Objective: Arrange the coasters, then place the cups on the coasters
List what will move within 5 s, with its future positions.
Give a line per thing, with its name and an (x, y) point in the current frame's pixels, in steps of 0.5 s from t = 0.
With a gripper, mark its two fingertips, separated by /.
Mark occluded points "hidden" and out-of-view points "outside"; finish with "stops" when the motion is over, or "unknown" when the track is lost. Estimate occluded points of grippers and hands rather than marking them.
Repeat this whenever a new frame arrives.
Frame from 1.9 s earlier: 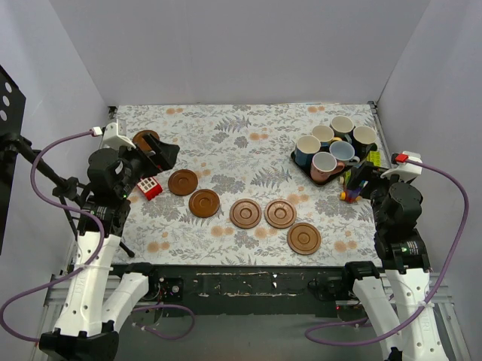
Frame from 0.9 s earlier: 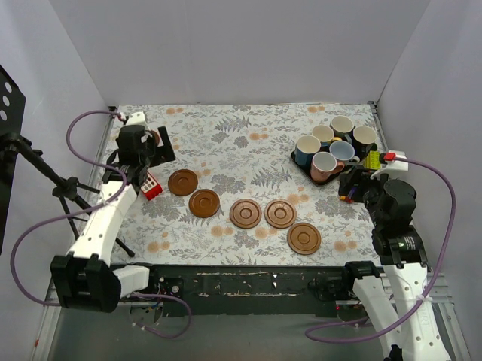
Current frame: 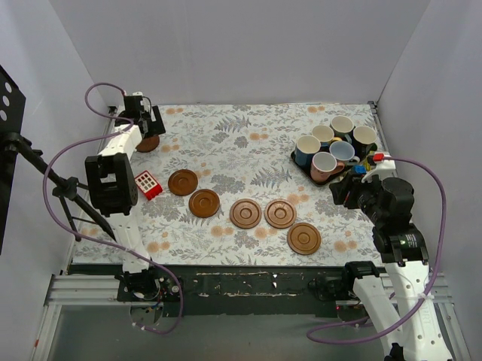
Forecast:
dark brown wooden coaster: (146, 141) (146, 141) (146, 141) (147, 141) (155, 145) (166, 150) (172, 152) (172, 152) (173, 152) (175, 153) (180, 153)
robot's left gripper: (141, 135)/(162, 130) (147, 139)/(164, 135) (150, 141)/(165, 138) (151, 141)/(163, 138) (160, 145)/(171, 143) (175, 151)/(186, 150) (178, 153)/(190, 152) (178, 153)/(191, 152) (178, 152)/(193, 151) (182, 153)/(196, 152) (188, 153)/(203, 153)

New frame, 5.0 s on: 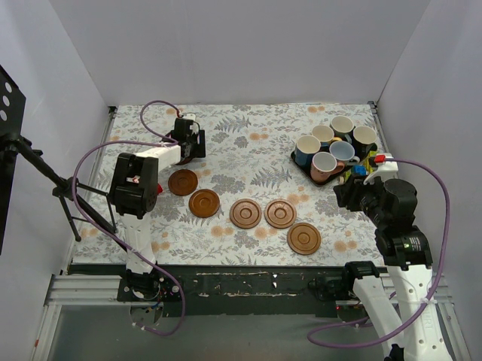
robot's left gripper: (188, 153)/(203, 153) (187, 150)/(208, 150) (180, 152)/(202, 150) (184, 179)/(203, 179) (190, 176)/(206, 176) (189, 182)/(203, 183) (188, 181)/(200, 181) (188, 180)/(197, 180) (185, 178)/(194, 178) (186, 174)/(195, 175) (185, 174)/(196, 174)

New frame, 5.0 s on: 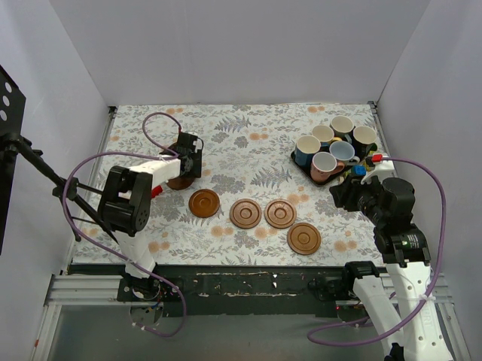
dark brown wooden coaster: (204, 203) (204, 203) (204, 203) (204, 203) (204, 203) (204, 203) (204, 203) (200, 205) (193, 209) (185, 211) (181, 211)
robot's left gripper: (185, 174)/(196, 174) (182, 153)/(199, 153) (192, 180)/(209, 180) (214, 206)/(230, 207) (213, 200)/(230, 201) (211, 200)/(226, 201) (210, 201)/(224, 203) (208, 201)/(219, 201) (202, 206)/(211, 204) (190, 210)/(199, 206) (187, 206)/(196, 203)

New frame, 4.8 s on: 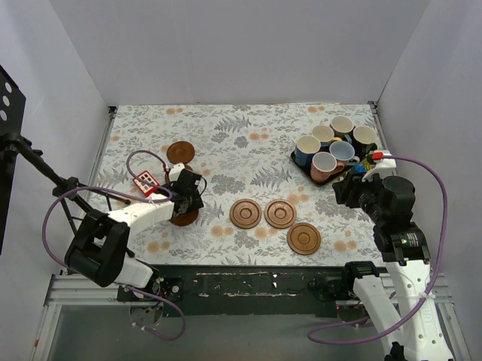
dark brown wooden coaster: (183, 211) (179, 209) (177, 207) (176, 205) stops
robot's left gripper: (188, 208)/(197, 204) (184, 204)/(192, 201) (182, 201)/(191, 199) (181, 200)/(190, 197) (181, 198)/(189, 196) (179, 199)/(191, 196) (179, 186)/(196, 183) (224, 192)/(241, 197) (235, 203)/(251, 209) (232, 207)/(244, 212) (232, 204)/(240, 207)

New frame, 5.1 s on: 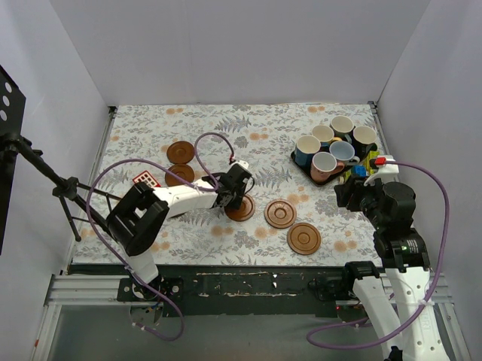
glossy brown wooden coaster: (240, 207) (228, 194) (228, 194) (228, 194) (228, 194) (227, 193) (224, 190) (220, 182) (216, 173) (214, 170) (212, 168)
robot's left gripper: (227, 200)/(235, 203) (218, 181)/(227, 184) (228, 180)/(244, 185) (234, 196)/(248, 202) (232, 197)/(245, 204) (237, 195)/(245, 199) (232, 192)/(240, 195) (227, 181)/(234, 183) (224, 173)/(230, 175) (221, 169)/(228, 171) (219, 168)/(226, 170)

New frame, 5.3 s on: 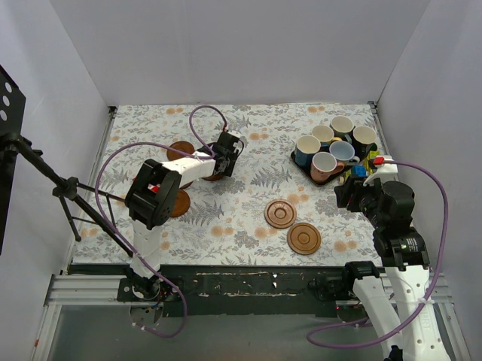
robot's left gripper: (219, 168)/(226, 170) (215, 164)/(222, 166) (214, 164)/(221, 165) (213, 164)/(220, 165) (212, 163)/(219, 165) (211, 163)/(220, 165) (212, 152)/(228, 157) (188, 148)/(213, 149) (178, 163)/(202, 161) (173, 159)/(198, 157) (173, 159)/(198, 157)
robot's right gripper: (335, 185)/(353, 185) (335, 185)/(352, 185) (335, 185)/(352, 185) (335, 185)/(352, 185) (335, 185)/(352, 185) (335, 185)/(352, 185) (333, 186)/(350, 186) (319, 190)/(333, 188) (269, 215)/(282, 207) (262, 219)/(276, 211) (262, 222)/(276, 213)

